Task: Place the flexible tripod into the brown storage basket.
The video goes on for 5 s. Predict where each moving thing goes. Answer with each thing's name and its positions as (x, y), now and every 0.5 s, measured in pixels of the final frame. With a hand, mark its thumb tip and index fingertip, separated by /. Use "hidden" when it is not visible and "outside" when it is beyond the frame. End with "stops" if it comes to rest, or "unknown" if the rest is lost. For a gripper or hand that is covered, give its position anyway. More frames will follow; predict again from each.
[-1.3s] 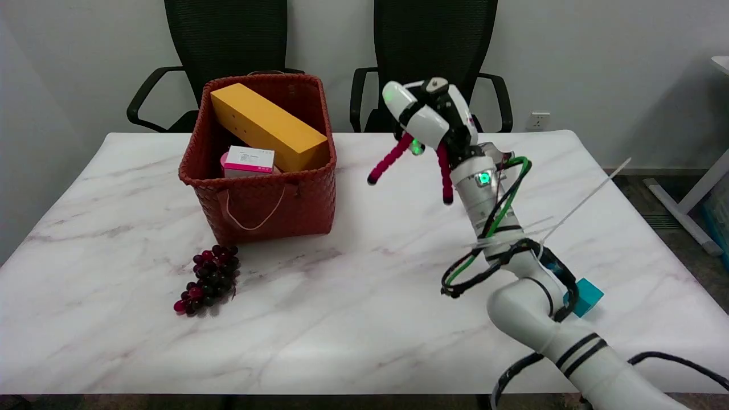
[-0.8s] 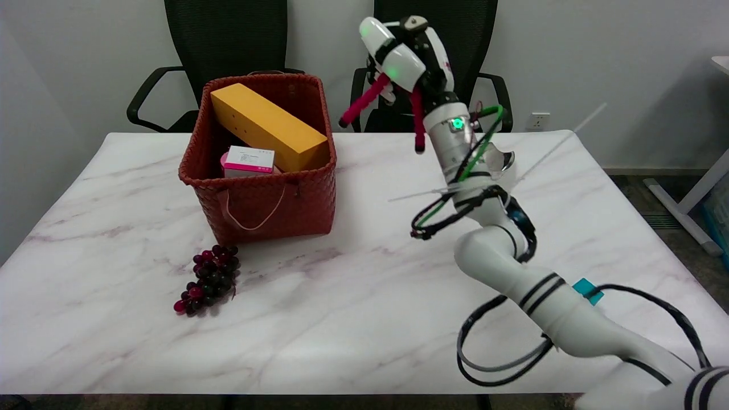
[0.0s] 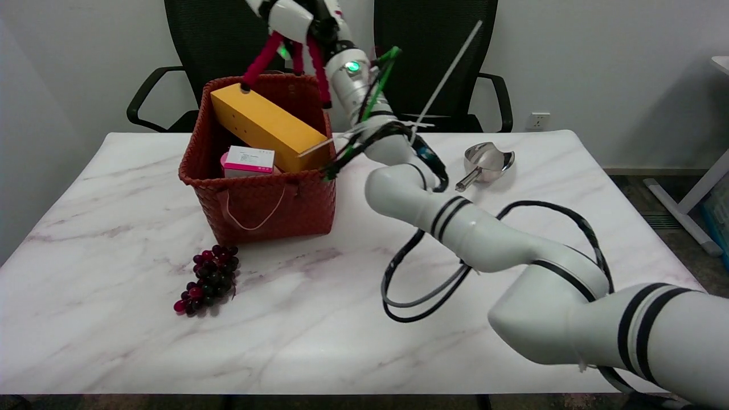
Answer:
red and black flexible tripod: (292, 52) (260, 65) (229, 79) (238, 98) (236, 104) (240, 106) (260, 117) (287, 143) (293, 149) stops
white five-fingered robot hand: (253, 2)/(279, 6) (203, 27)/(233, 18) (154, 51)/(188, 30) (165, 75)/(191, 49) (149, 85)/(194, 24) (147, 73)/(210, 5) (156, 29)/(228, 0) outside outside (290, 31)/(346, 0) (411, 99)/(456, 23)

